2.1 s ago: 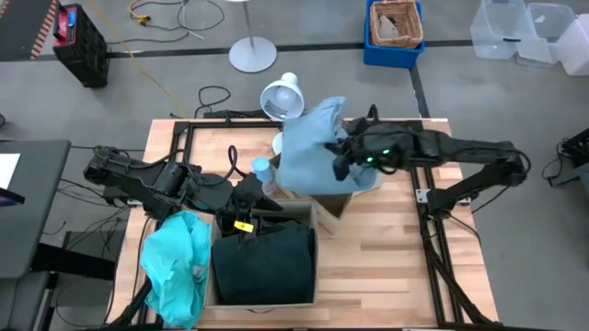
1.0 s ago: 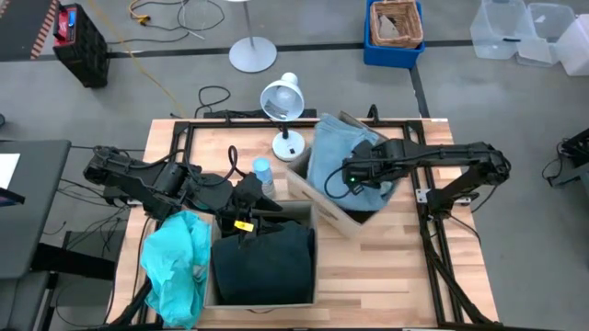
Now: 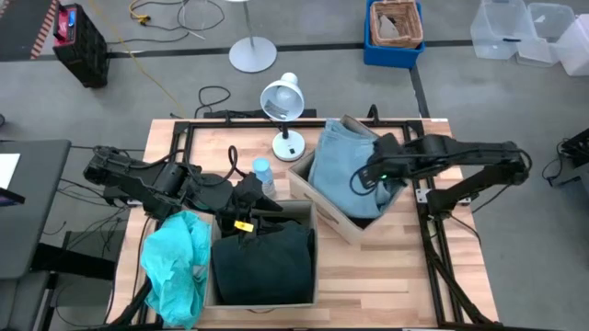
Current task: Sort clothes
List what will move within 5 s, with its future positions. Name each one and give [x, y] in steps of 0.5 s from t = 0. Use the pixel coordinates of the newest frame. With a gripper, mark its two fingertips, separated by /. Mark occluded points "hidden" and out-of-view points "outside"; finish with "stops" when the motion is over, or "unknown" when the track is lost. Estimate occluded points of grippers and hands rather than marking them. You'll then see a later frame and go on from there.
robot's left gripper: [282, 210]/[284, 228] [282, 210]/[284, 228] [283, 210]/[284, 227] [283, 209]/[284, 227] [283, 209]/[284, 227] [258, 225]/[259, 242] [204, 244]/[209, 258] [176, 251]/[187, 264] [177, 265]/[188, 278] [168, 268]/[178, 282] [165, 259]/[171, 276]
robot's right gripper: [370, 166]/[382, 160] [350, 168]/[355, 161] [341, 168]/[341, 168] [333, 186]/[333, 186] [336, 168]/[336, 168] [358, 150]/[358, 149] [370, 155]/[370, 154] [359, 161]/[359, 160] stops

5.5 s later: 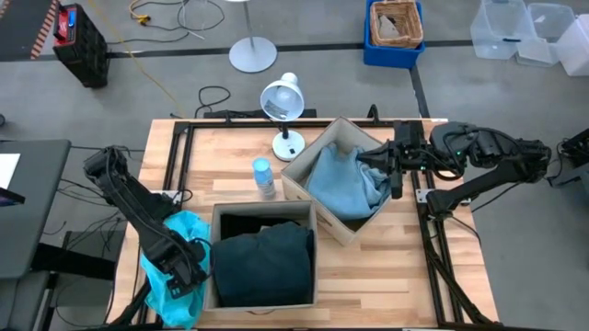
turquoise garment: [176, 268] [176, 270] [177, 273] [183, 220] [253, 138] [292, 125] [321, 130] [315, 117] [316, 132] [331, 162] [334, 170]
robot's left gripper: [168, 266]/[174, 282] [170, 278]/[170, 279] [168, 272]/[168, 273] [200, 176]/[200, 176] [214, 80]/[214, 80] [322, 74]/[322, 74] [341, 63]/[341, 63] [290, 38]/[290, 38] [348, 68]/[348, 68] [366, 117]/[366, 117] [351, 167]/[351, 167]
robot's right gripper: [358, 158]/[358, 157] [358, 158]/[358, 157] [358, 158]/[358, 157] [358, 158]/[358, 157] [357, 148]/[357, 147] [386, 118]/[386, 117] [386, 127]/[386, 126] [382, 131]/[382, 130] [383, 131]/[383, 130] [391, 127]/[391, 126] [389, 128]/[389, 127]

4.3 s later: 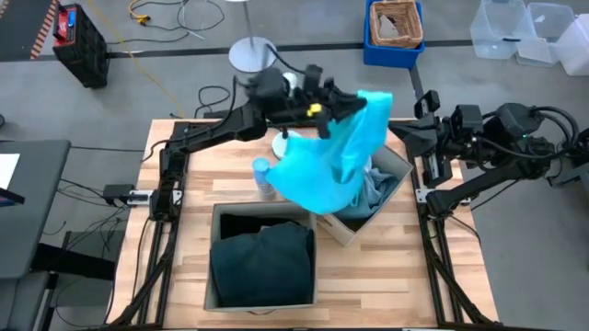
turquoise garment: [329, 158] [334, 168] [334, 172] [336, 173] stops
robot's left gripper: [368, 100]/[368, 100] [358, 150]/[358, 150] [339, 185]/[339, 186] [342, 188]/[345, 192] [332, 158]/[340, 170] [293, 166]/[301, 177] [290, 175]/[297, 186] [304, 179]/[304, 180] [361, 180]/[361, 180] [327, 171]/[332, 184] [297, 155]/[304, 167]

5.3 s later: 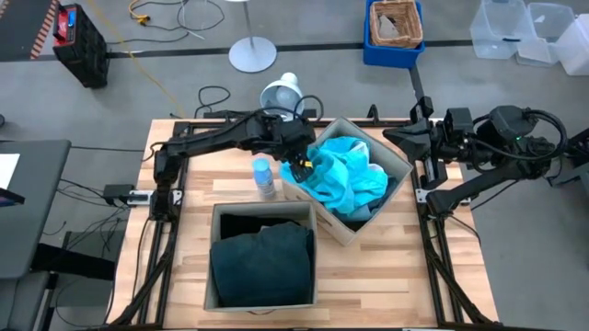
robot's left gripper: [298, 151]/[305, 162] [299, 158]/[305, 167] [308, 157]/[308, 157] [313, 150]/[313, 150] [339, 159]/[340, 162] [340, 169]/[346, 180] [308, 166]/[309, 167] [333, 180]/[333, 180] [340, 200]/[340, 200] [340, 197]/[340, 198] [347, 169]/[352, 176]

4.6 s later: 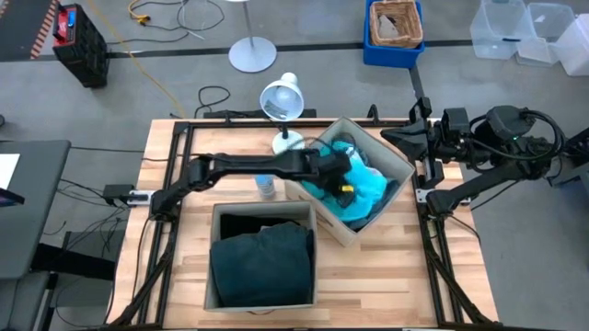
robot's left gripper: [346, 190]/[347, 190] [346, 163]/[351, 172] [311, 153]/[311, 153] [264, 163]/[264, 163] [231, 175]/[231, 175] [226, 181]/[226, 181] [226, 185]/[226, 185] stops
robot's right gripper: [382, 134]/[382, 133] [382, 134]/[382, 133] [371, 143]/[371, 141] [347, 175]/[347, 175] [390, 167]/[390, 166] [383, 182]/[383, 182] [378, 192]/[378, 192] [377, 198]/[376, 197] stops

